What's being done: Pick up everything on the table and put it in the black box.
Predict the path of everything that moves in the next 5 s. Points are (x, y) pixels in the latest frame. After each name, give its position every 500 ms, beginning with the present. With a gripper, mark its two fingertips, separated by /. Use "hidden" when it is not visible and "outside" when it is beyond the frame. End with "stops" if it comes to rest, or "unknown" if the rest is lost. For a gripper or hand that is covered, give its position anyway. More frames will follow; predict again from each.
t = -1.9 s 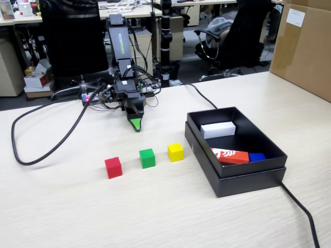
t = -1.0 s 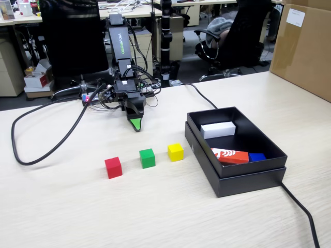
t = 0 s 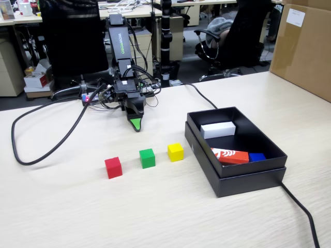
red cube: (113, 168) (113, 168) (113, 168) (113, 168) (113, 168) (113, 168) (113, 168) (114, 169) (145, 134) (177, 99) (198, 113)
robot gripper: (138, 131)/(139, 115) (141, 130)/(144, 115) (136, 130)/(139, 120) (122, 114)/(117, 114) (108, 137)/(103, 143) (115, 153)/(115, 164) (117, 164)/(119, 177) (114, 168)/(115, 181) (144, 134)/(150, 143) (174, 99)/(184, 106) (195, 113)/(206, 120)

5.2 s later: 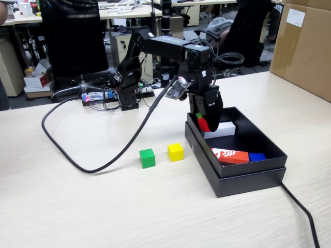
red cube: (206, 123) (219, 144) stops
green cube: (147, 159) (147, 159) (147, 159) (147, 159) (147, 159) (147, 159) (147, 159) (158, 121) (197, 98) (222, 108) (228, 123)
robot gripper: (202, 123)/(213, 131) (202, 128)/(214, 135) (186, 98)/(198, 92) (165, 119)/(174, 119) (143, 140)/(151, 145) (144, 147)/(150, 154) (145, 155)/(149, 163) (154, 121)/(161, 128) (192, 98)/(204, 102) (217, 107)/(231, 112) (224, 122)/(237, 129)

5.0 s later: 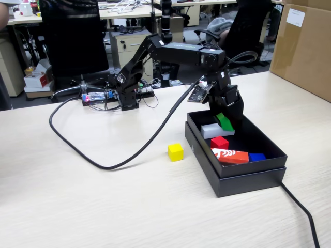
green cube: (228, 123) (235, 138) stops
yellow cube: (175, 152) (175, 152) (175, 152) (175, 152) (175, 152) (175, 152) (175, 152) (175, 149) (174, 141) (184, 132) (210, 121)
robot gripper: (224, 122)/(237, 129) (214, 107)/(229, 105) (170, 116)/(182, 117) (165, 125)/(175, 128) (174, 144)/(186, 150) (173, 149)/(185, 157) (172, 150)/(184, 158) (172, 147)/(182, 156) (170, 140)/(179, 148) (180, 131)/(188, 139) (206, 121)/(218, 127)

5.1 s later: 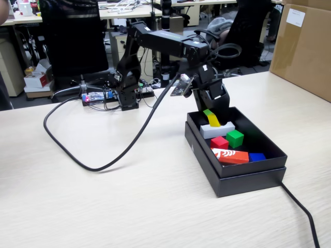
yellow cube: (216, 119) (219, 126) (221, 133) (219, 136) stops
robot gripper: (211, 118)/(224, 125) (212, 125)/(225, 130) (213, 126)/(227, 128) (215, 109)/(232, 103) (167, 117)/(180, 112) (139, 128)/(142, 122) (137, 130)/(138, 117) stops

